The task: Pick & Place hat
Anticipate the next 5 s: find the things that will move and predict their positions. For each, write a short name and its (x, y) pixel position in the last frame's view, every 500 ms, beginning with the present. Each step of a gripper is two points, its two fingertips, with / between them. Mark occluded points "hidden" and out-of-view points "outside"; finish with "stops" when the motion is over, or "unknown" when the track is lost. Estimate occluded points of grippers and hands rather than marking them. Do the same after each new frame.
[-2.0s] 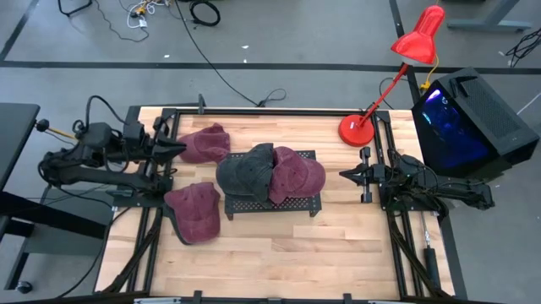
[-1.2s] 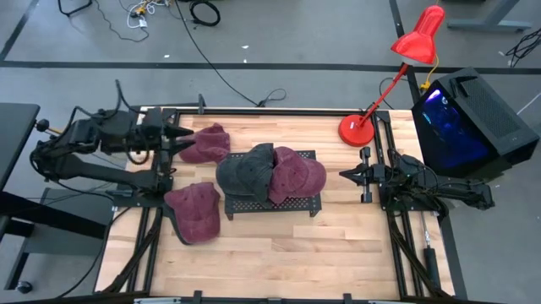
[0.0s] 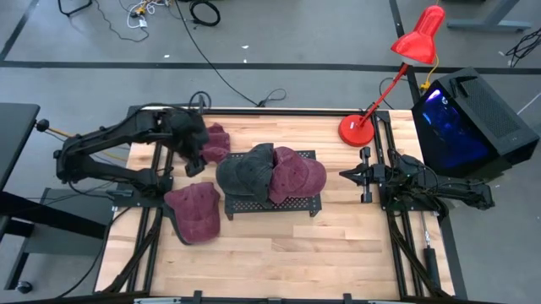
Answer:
robot's left gripper: (205, 151)/(208, 165) (199, 153)/(203, 167) (193, 154)/(200, 166) (188, 172)/(194, 182) (190, 175)/(195, 184) (192, 180)/(198, 187) (193, 180)/(198, 186) (195, 173)/(199, 178) (195, 176)/(200, 180) (189, 170)/(193, 176) (191, 173)/(195, 179)

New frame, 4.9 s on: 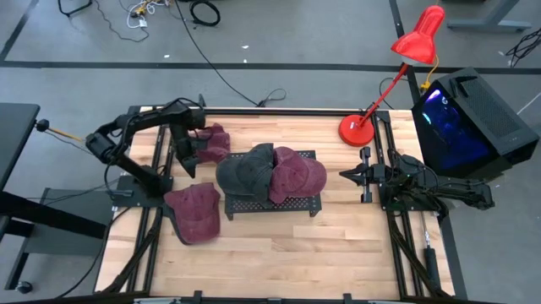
robot's left gripper: (191, 172)/(195, 178) (191, 178)/(194, 184) (196, 178)/(198, 184) (193, 181)/(194, 187) (196, 183)/(195, 188) (195, 185)/(195, 185) (197, 175)/(197, 175) (193, 180)/(194, 180) (191, 178)/(194, 180) (186, 188)/(194, 197) (191, 192)/(197, 201)

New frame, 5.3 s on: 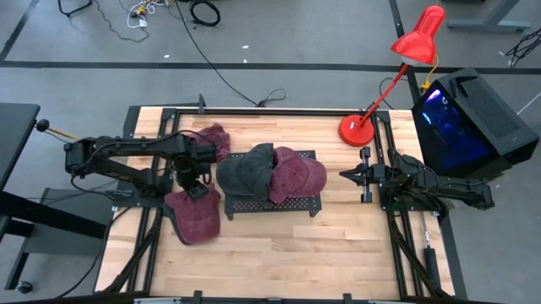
maroon baseball cap: (194, 212) (193, 208) (193, 203) (192, 194) (193, 189) (192, 188) (191, 184) (189, 179) (188, 166) (202, 146) (225, 122)
robot's left gripper: (192, 194)/(195, 199) (193, 197)/(193, 197) (189, 193)/(189, 193) (188, 186)/(188, 186) (190, 182)/(191, 182) (187, 182)/(188, 182) (182, 179)/(182, 179) (175, 176)/(175, 176) (170, 163)/(170, 164) (182, 146)/(182, 147) (201, 122)/(201, 123)

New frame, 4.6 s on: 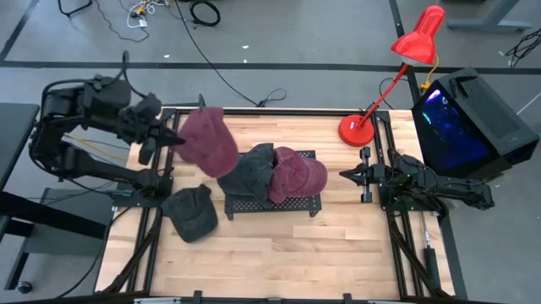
maroon baseball cap: (205, 142) (230, 117) (252, 109) (270, 113) (284, 121) (295, 132) (306, 144) (310, 143) (314, 147) (314, 154) (310, 158)
robot's left gripper: (185, 142)/(185, 143) (207, 119)/(207, 119) (237, 105)/(237, 105) (257, 108)/(257, 108) (275, 117)/(275, 118) (291, 128)/(291, 128) (302, 140)/(303, 140) (307, 139)/(307, 139) (313, 140)/(313, 140) (317, 146)/(317, 146) (313, 151)/(314, 150)

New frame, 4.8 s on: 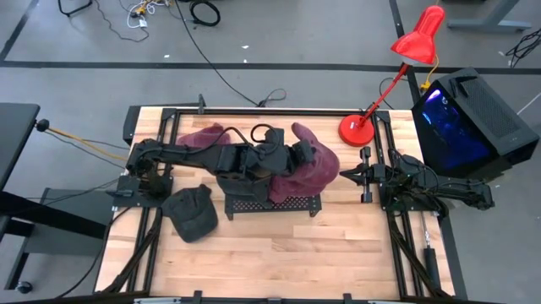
maroon baseball cap: (311, 157) (308, 160) (304, 163) (301, 165) stops
robot's left gripper: (314, 149)/(315, 149) (309, 152)/(310, 152) (308, 156)/(309, 156) (305, 158)/(308, 158) (302, 156)/(310, 156) (302, 156)/(311, 156) (303, 157)/(311, 157) (303, 159)/(312, 159) (292, 150)/(301, 151) (251, 128)/(260, 132) (221, 126)/(230, 133)

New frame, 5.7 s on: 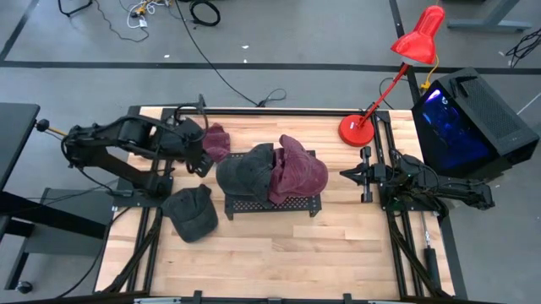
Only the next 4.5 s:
robot's left gripper: (201, 149)/(209, 156) (194, 171)/(199, 179) (192, 180)/(196, 189) (194, 189)/(199, 198) (187, 191)/(196, 202) (193, 190)/(203, 199) (194, 194)/(204, 202) (197, 196)/(204, 202) (200, 198)/(202, 200) (203, 197)/(203, 197)

